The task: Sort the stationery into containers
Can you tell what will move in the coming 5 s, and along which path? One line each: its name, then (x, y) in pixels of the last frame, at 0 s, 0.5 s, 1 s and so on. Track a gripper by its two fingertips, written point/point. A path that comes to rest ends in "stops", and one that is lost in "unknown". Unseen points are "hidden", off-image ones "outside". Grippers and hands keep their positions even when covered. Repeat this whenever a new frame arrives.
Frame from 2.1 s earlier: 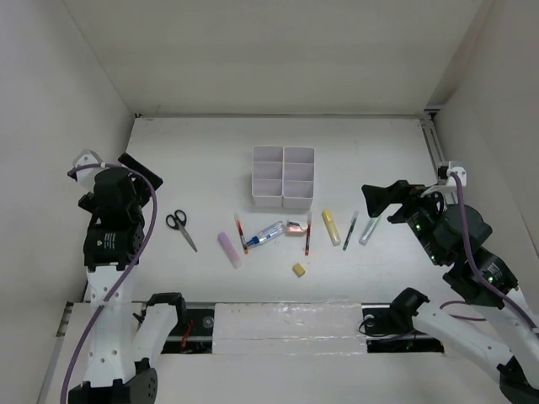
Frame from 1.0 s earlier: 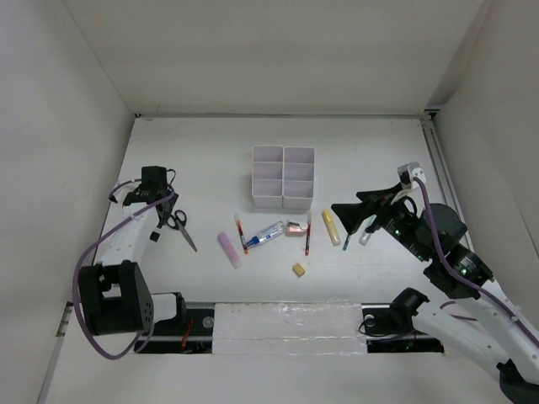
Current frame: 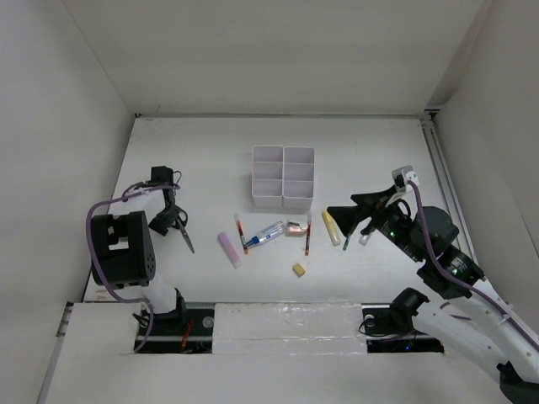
black-handled scissors: (181, 229) (188, 225) (200, 200) (213, 177) (220, 189) (223, 189) (241, 180) (299, 142) (315, 126) (305, 129) (299, 145)
robot's left gripper: (164, 232)/(170, 222) (165, 224)/(165, 223) (185, 179)/(185, 179) (203, 161)/(204, 161) (211, 174)/(212, 174) (212, 174)/(213, 174) (188, 176)/(217, 170) (170, 179)/(200, 168) (180, 181)/(209, 172) (186, 180)/(215, 174) (188, 181)/(217, 174)
robot's right gripper: (328, 207)/(350, 196) (328, 206)/(350, 195) (312, 209)/(332, 195) (274, 206)/(284, 188) (225, 190)/(235, 176) (212, 184)/(217, 179) (225, 180)/(227, 178) (293, 137)/(294, 135) (308, 122)/(309, 120) (298, 126)/(298, 124) (295, 147)/(296, 144)

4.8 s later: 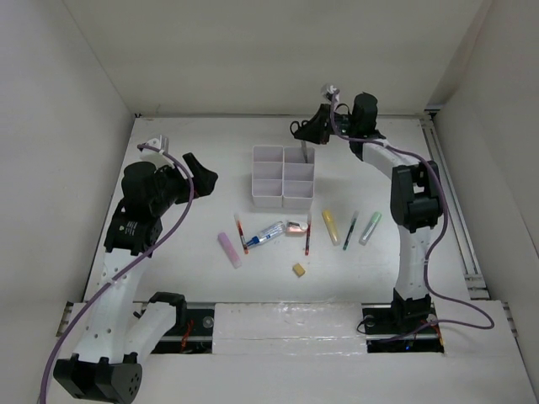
black-handled scissors: (302, 139) (296, 156) stops
pink highlighter: (229, 250) (229, 250) (229, 250) (229, 250) (229, 250) (229, 250) (229, 250) (229, 250) hidden hidden (233, 209)
robot's left gripper: (188, 181)/(216, 174) (189, 180)/(217, 174) (185, 185)/(213, 175) (192, 217)/(217, 200) (196, 237)/(218, 217) (177, 171)/(202, 149) (221, 236)/(247, 217) (213, 264)/(237, 245) (216, 264)/(239, 248) (226, 256)/(228, 255) (233, 225)/(237, 223)
robot's right gripper: (295, 136)/(295, 134) (297, 155)/(298, 141) (292, 120)/(313, 101) (296, 165)/(327, 159) (295, 176)/(326, 171) (289, 181)/(320, 175) (307, 178)/(339, 173) (303, 189)/(333, 182) (304, 191)/(333, 184) (305, 190)/(334, 183) (299, 193)/(323, 182)

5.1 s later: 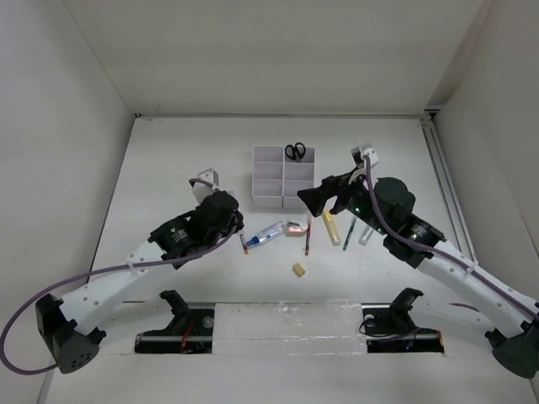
pink highlighter: (233, 209) (263, 206) (264, 201) (266, 184) (268, 147) (267, 143) (268, 154) stops
robot's left gripper: (235, 217)/(240, 216) (258, 216)/(263, 217) (261, 216)/(266, 217) (238, 214)/(269, 218) (218, 216)/(250, 218) (224, 217)/(254, 223) (227, 217)/(256, 225) (222, 216)/(252, 221) (216, 217)/(247, 218) (219, 218)/(251, 220) (222, 218)/(253, 222)
robot's right gripper: (298, 192)/(321, 180) (264, 199)/(284, 189) (256, 198)/(261, 197) (258, 177)/(262, 174) (258, 139)/(260, 135) (259, 136)/(261, 132) (258, 149)/(265, 132) (284, 131)/(306, 116) (324, 196)/(346, 193) (321, 225)/(338, 223) (320, 230)/(334, 229)

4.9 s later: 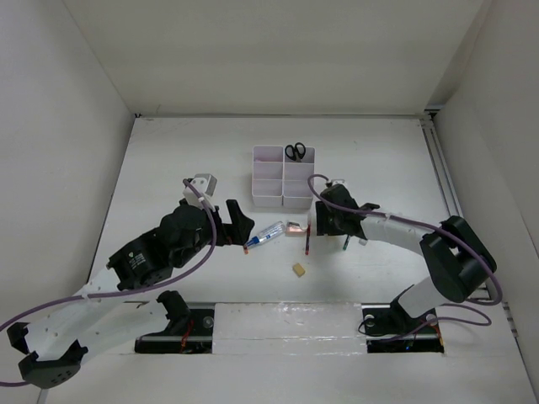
yellow highlighter: (331, 227) (331, 227) (313, 215) (299, 229) hidden hidden hidden hidden hidden (272, 157) (272, 157)
robot's left gripper: (222, 218)/(253, 221) (223, 218)/(254, 221) (265, 216)/(292, 222) (286, 212)/(302, 223) (296, 216)/(298, 218) (275, 162)/(280, 163) (271, 123)/(276, 123) (270, 125)/(275, 125) (269, 130)/(276, 130) (252, 132)/(283, 130) (241, 130)/(275, 126)
robot's right gripper: (319, 229)/(335, 229) (329, 233)/(333, 233) (312, 218)/(315, 217) (296, 234)/(297, 232) (288, 247)/(290, 229) (319, 221)/(339, 215) (327, 231)/(348, 224) (328, 232)/(349, 224) (328, 232)/(349, 224) (343, 220)/(368, 230) (360, 220)/(382, 241)

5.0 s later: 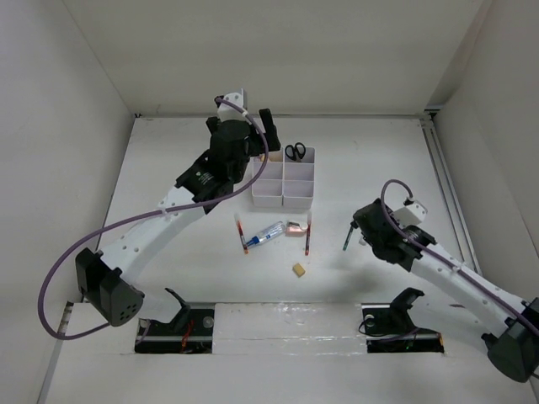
green highlighter: (370, 228) (370, 228) (370, 228) (371, 228) (366, 213) (350, 195) (338, 191) (326, 187) (300, 159) hidden hidden
robot's left gripper: (240, 131)/(275, 127) (247, 149)/(280, 149) (246, 151)/(279, 151) (242, 152)/(276, 151) (253, 154)/(285, 156) (295, 168)/(318, 177) (305, 179)/(327, 188) (320, 182)/(323, 184) (306, 155)/(309, 156) (270, 129)/(274, 129) (264, 126)/(268, 126)
robot's right gripper: (361, 220)/(384, 241) (360, 217)/(384, 234) (360, 225)/(383, 240) (368, 232)/(373, 235) (369, 223)/(375, 227) (327, 212)/(333, 212) (311, 213)/(318, 211) (313, 204)/(319, 203) (318, 203)/(347, 204) (344, 220)/(370, 220) (343, 223)/(369, 222)

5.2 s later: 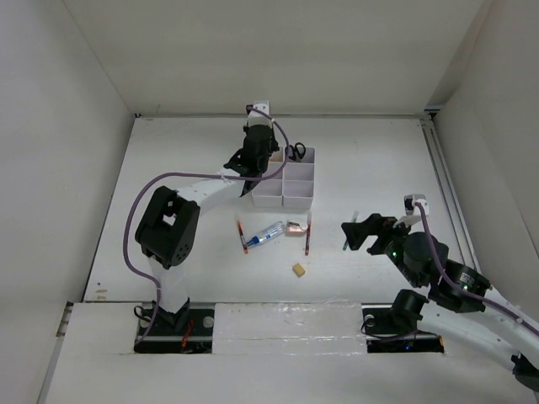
green pen: (350, 231) (350, 231) (350, 231) (350, 231) (350, 231) (346, 228) (328, 219) (310, 209) (308, 202) (307, 200) hidden
robot's left gripper: (265, 131)/(269, 131) (254, 140)/(283, 138) (232, 136)/(264, 128) (234, 164)/(265, 159) (236, 164)/(267, 161) (233, 165)/(264, 161) (269, 180)/(294, 182) (297, 191)/(317, 197) (312, 194)/(313, 195) (309, 183)/(310, 183) (311, 165)/(312, 166)
robot's right gripper: (343, 223)/(369, 222) (331, 220)/(361, 223) (339, 210)/(366, 220) (337, 227)/(361, 235) (339, 230)/(359, 237) (350, 235)/(351, 235) (328, 220)/(329, 220) (310, 214)/(310, 214) (307, 211)/(307, 211) (308, 215)/(320, 209) (338, 229)/(350, 222)

